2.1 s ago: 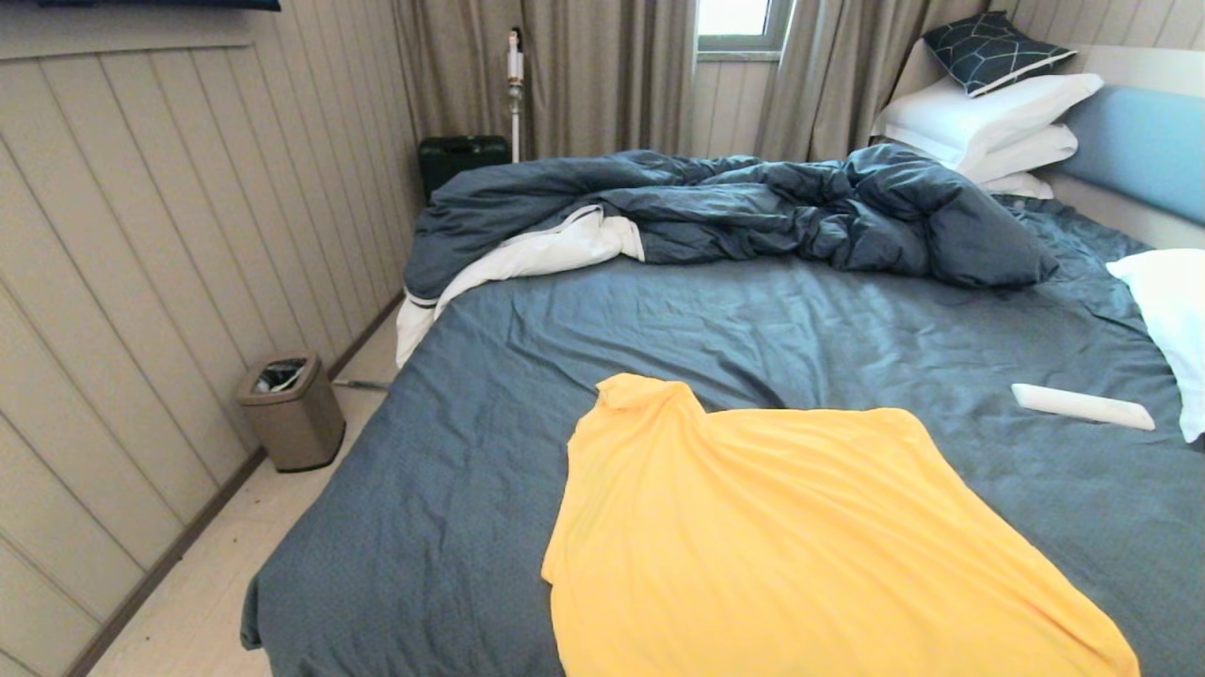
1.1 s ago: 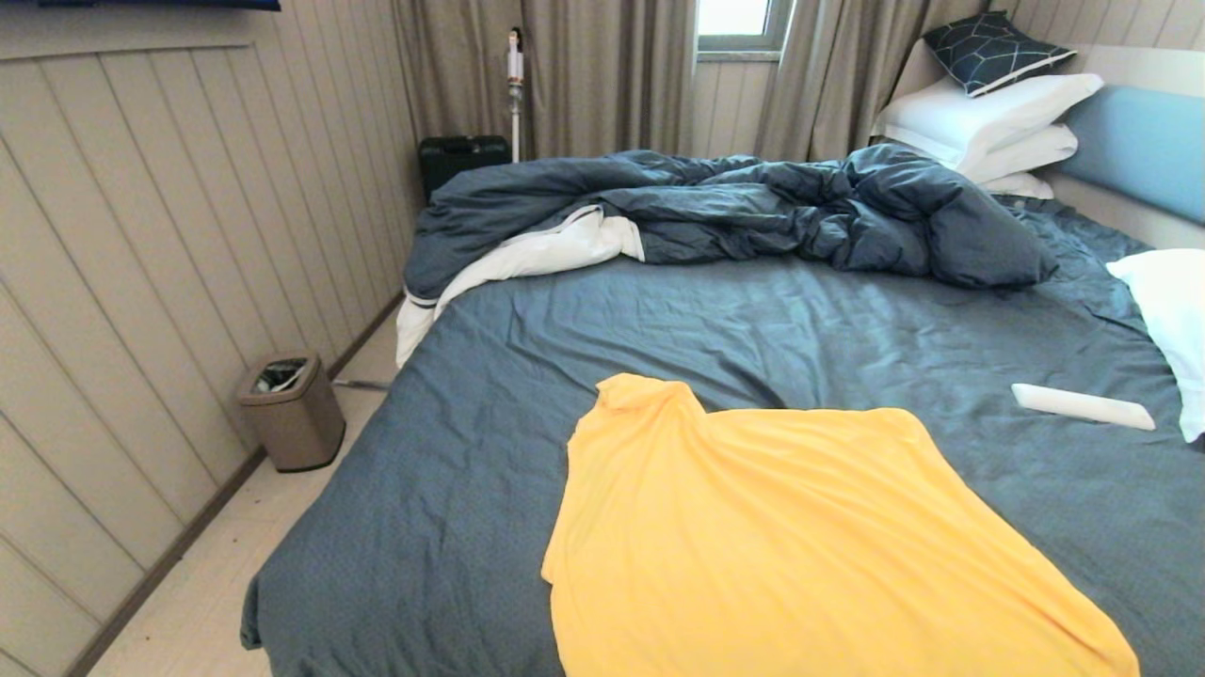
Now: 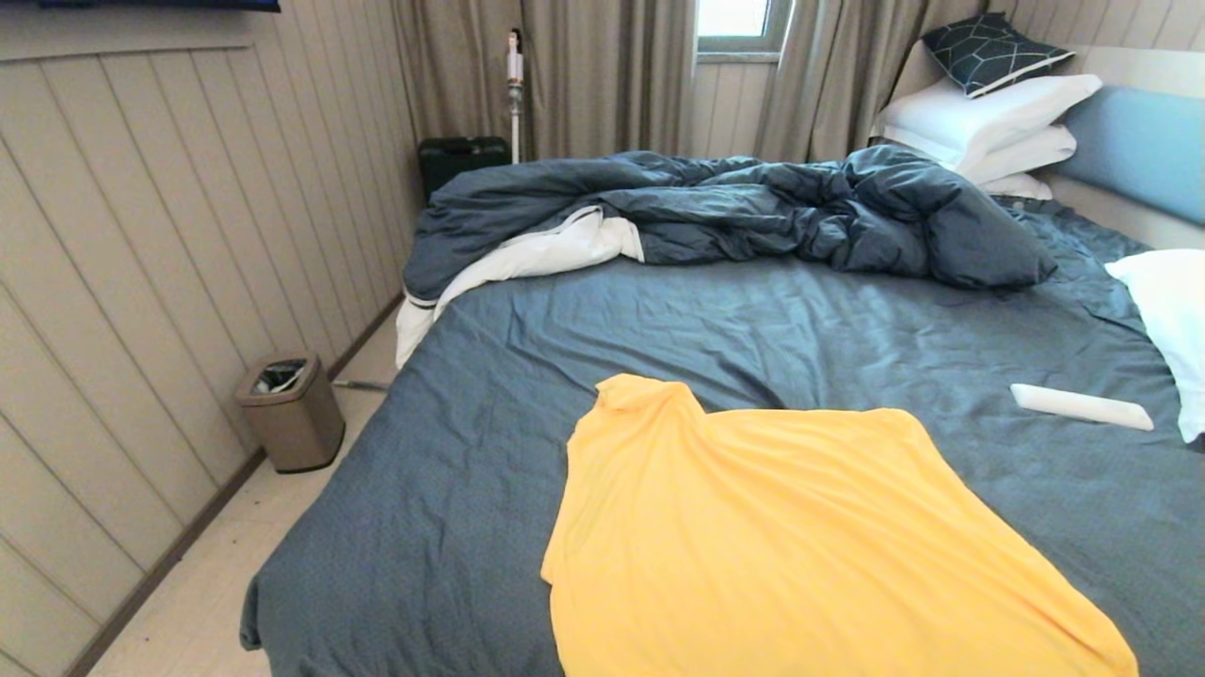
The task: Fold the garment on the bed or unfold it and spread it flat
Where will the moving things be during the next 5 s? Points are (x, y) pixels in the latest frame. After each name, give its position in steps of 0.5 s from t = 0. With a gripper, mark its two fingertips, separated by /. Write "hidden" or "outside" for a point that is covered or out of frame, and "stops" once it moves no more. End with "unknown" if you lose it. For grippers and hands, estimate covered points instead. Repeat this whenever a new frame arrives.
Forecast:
robot's left gripper: outside (60, 496)/(63, 496) (333, 473)/(336, 472) (458, 517)/(460, 517) (516, 527)/(518, 527) (511, 556)/(552, 549) (523, 563)/(590, 555) (515, 563)/(591, 556) (532, 570)/(614, 563) (559, 577)/(602, 574) (584, 577)/(586, 576)
robot's right gripper: outside outside (1051, 430)/(1054, 431) (1070, 517)/(1073, 519) (1065, 534)/(1068, 535) stops

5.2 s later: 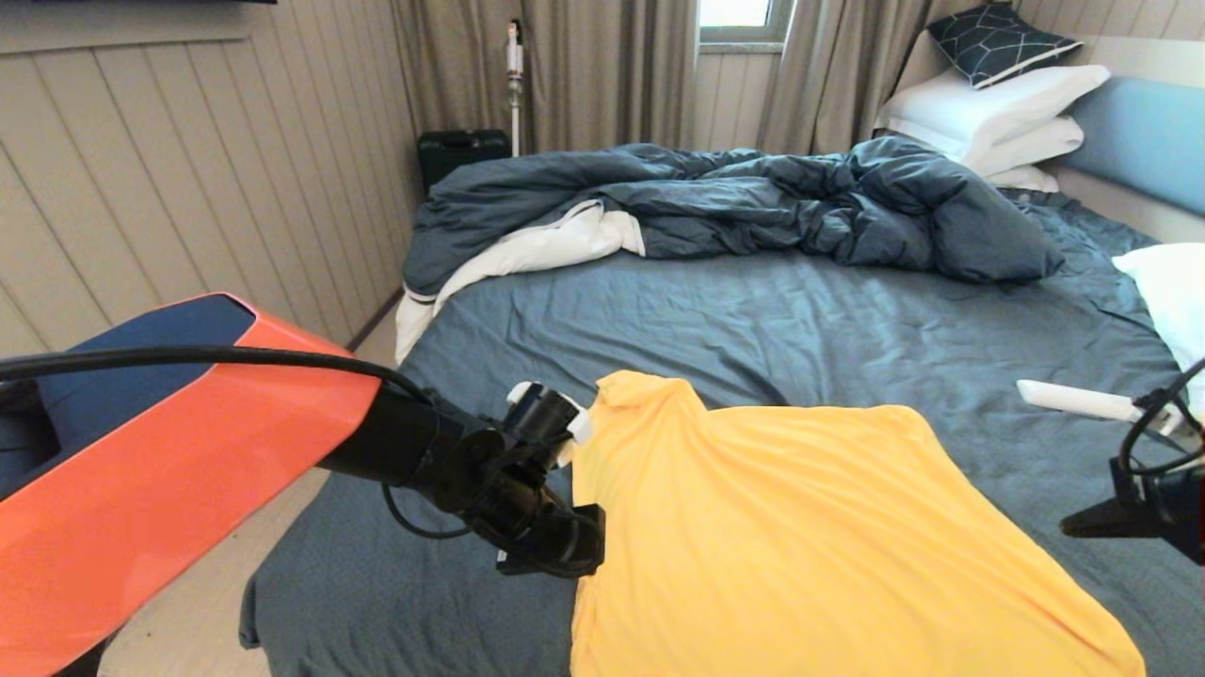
robot's right gripper: (1057, 530)/(1059, 532) (1027, 531)/(1060, 552) (1001, 541)/(1055, 578) (982, 553)/(1042, 594) (1002, 566)/(1066, 607) (1025, 590)/(1092, 633) (1019, 620)/(1088, 662) (1038, 634)/outside (1051, 648)/outside (1060, 666)/outside outside

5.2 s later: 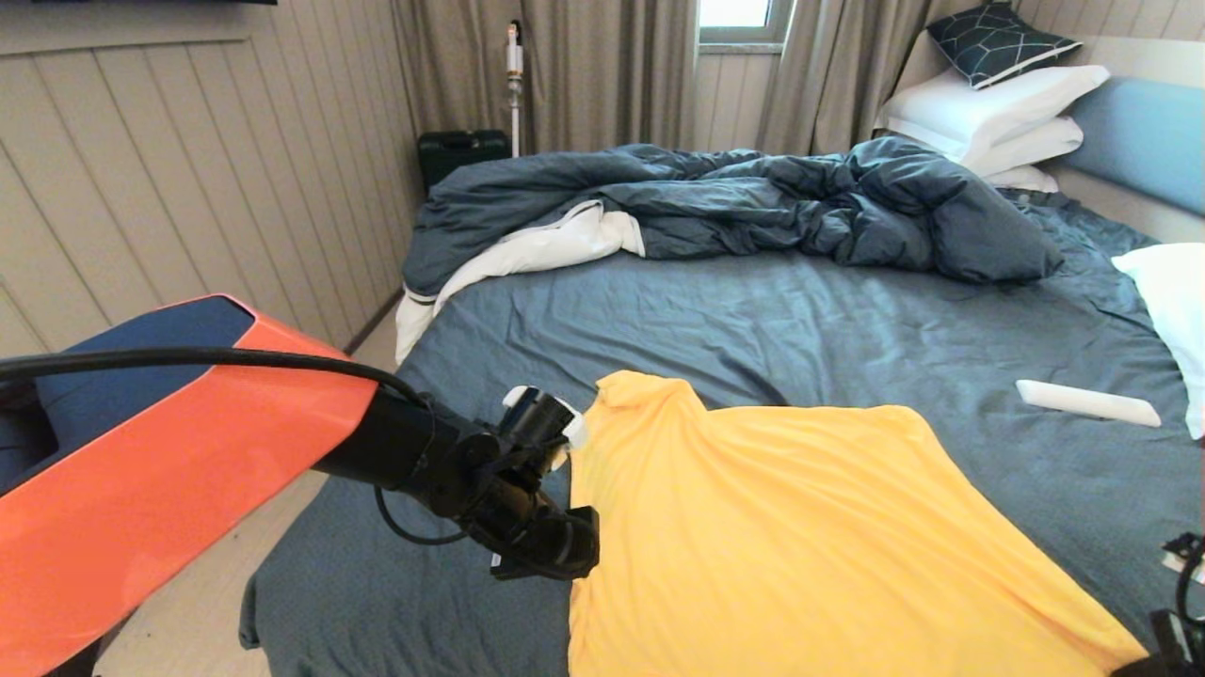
yellow T-shirt: (804, 557) (797, 552) (770, 536) (754, 527) stops
robot's left gripper: (579, 574)/(580, 574) (577, 567)/(579, 566) (571, 549)/(573, 549) (554, 539)/(556, 539) (552, 542)/(554, 541) (553, 540)/(555, 540) (553, 541)/(554, 541) (553, 544)/(554, 543) (552, 548)/(554, 547) (532, 553)/(575, 543) (506, 608)/(583, 595)
robot's right gripper: outside (1067, 617)/(1070, 618) (1023, 511)/(1025, 512) (963, 462)/(965, 463) (912, 454)/(925, 460) (913, 452)/(958, 474) (985, 459)/(1024, 477) (1013, 473)/(1015, 474) (1018, 489)/(1021, 490) stops

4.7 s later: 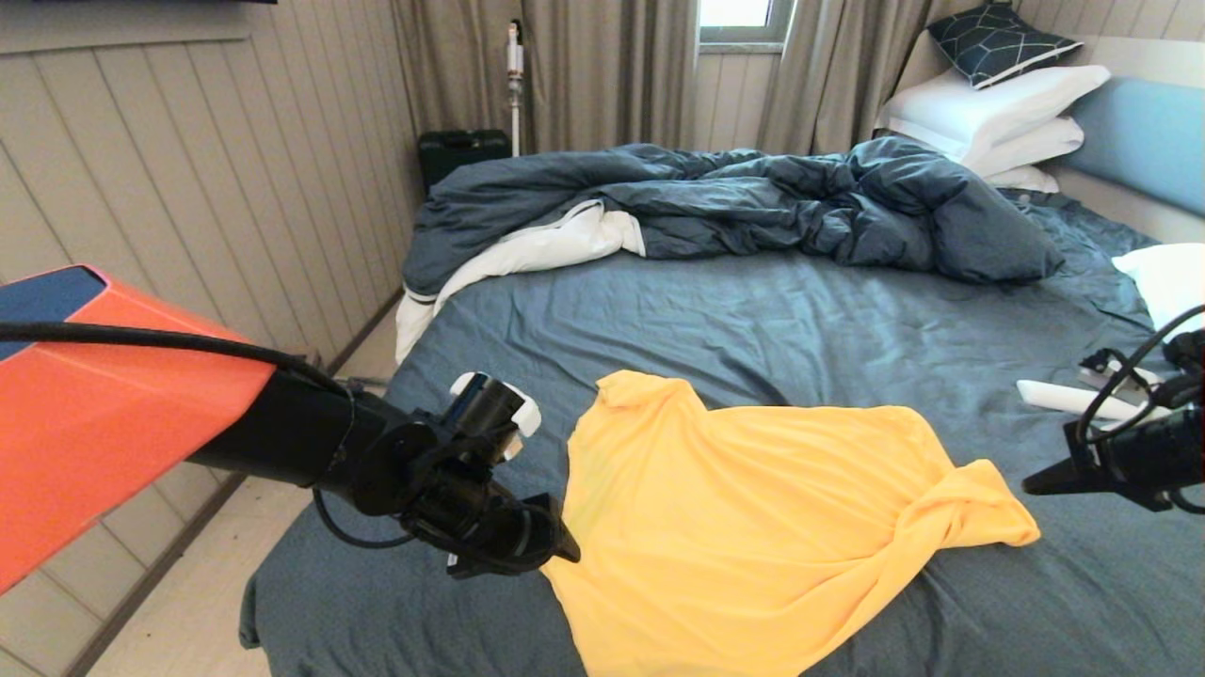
robot's left gripper: (514, 572)/(573, 558) (539, 639)/(596, 636) (595, 660)/(597, 660) (563, 647)/(606, 644) (563, 646)/(639, 636) (549, 638)/(635, 625) (575, 629)/(626, 621) (591, 634)/(593, 634) (581, 566)/(583, 565) (575, 506)/(577, 506) (553, 508)/(554, 508)

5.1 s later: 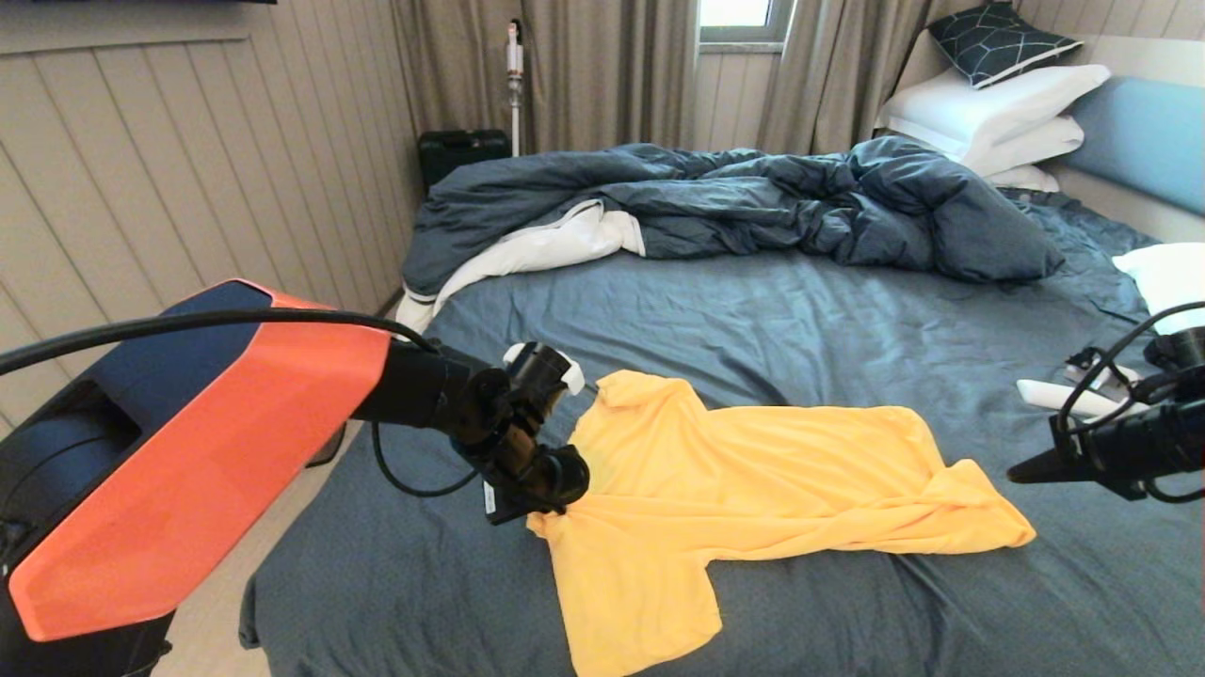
robot's left gripper: (555, 512)/(557, 511) (550, 524)/(582, 516) (515, 520)/(582, 501) (542, 577)/(567, 573) (570, 620)/(572, 620) (551, 636)/(591, 634) (541, 636)/(616, 628) (541, 635)/(627, 626) (555, 636)/(609, 632) (586, 634)/(587, 633) (611, 557)/(613, 557)

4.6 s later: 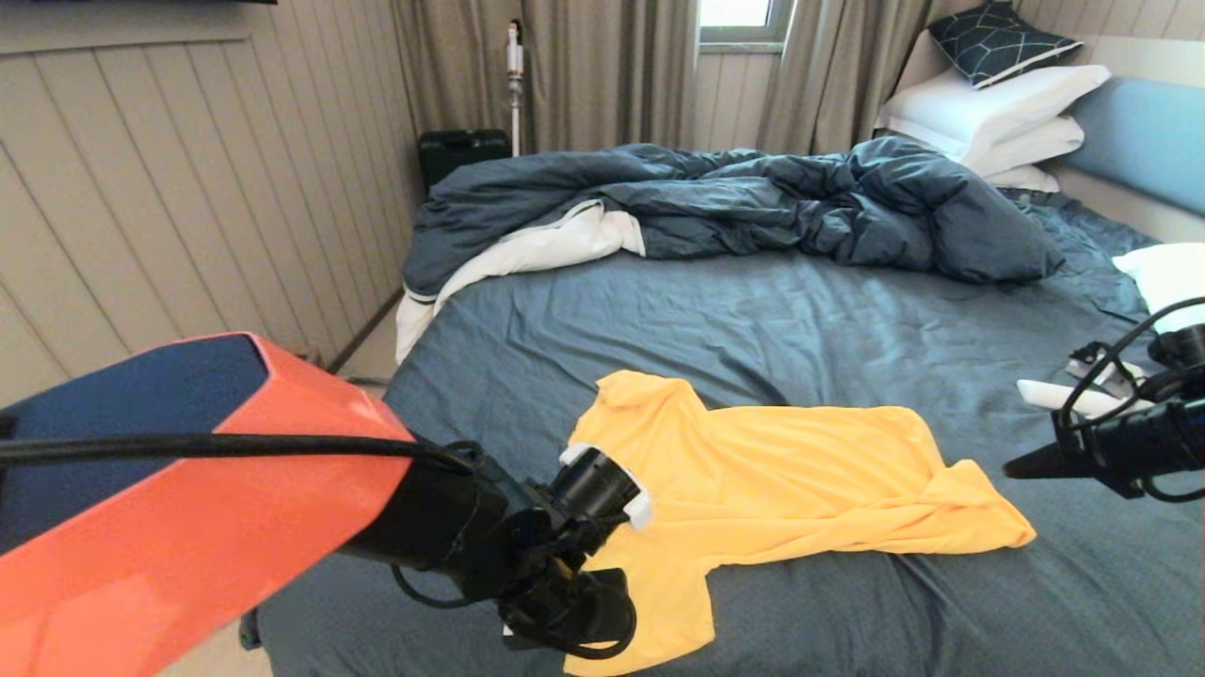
yellow T-shirt: (736, 500) (750, 488) (757, 478) stops
robot's left gripper: (587, 630)/(589, 630) (613, 544)/(615, 544) (595, 478)/(596, 478) (587, 435)/(588, 435) (590, 418)/(591, 417) (573, 426)/(593, 420) (547, 421)/(600, 405) (534, 474)/(607, 459) (580, 460)/(587, 459) (582, 493)/(583, 493) (587, 480)/(589, 480)
robot's right gripper: (1000, 474)/(1002, 475) (1002, 476)/(1004, 477) (1002, 477)/(1004, 478) (1000, 475)/(1002, 476) (996, 474)/(998, 475) (993, 473)/(995, 474) (992, 472)/(994, 473) (977, 475)/(979, 476) (951, 473)/(953, 474) (940, 490)/(942, 491) (926, 504)/(928, 504)

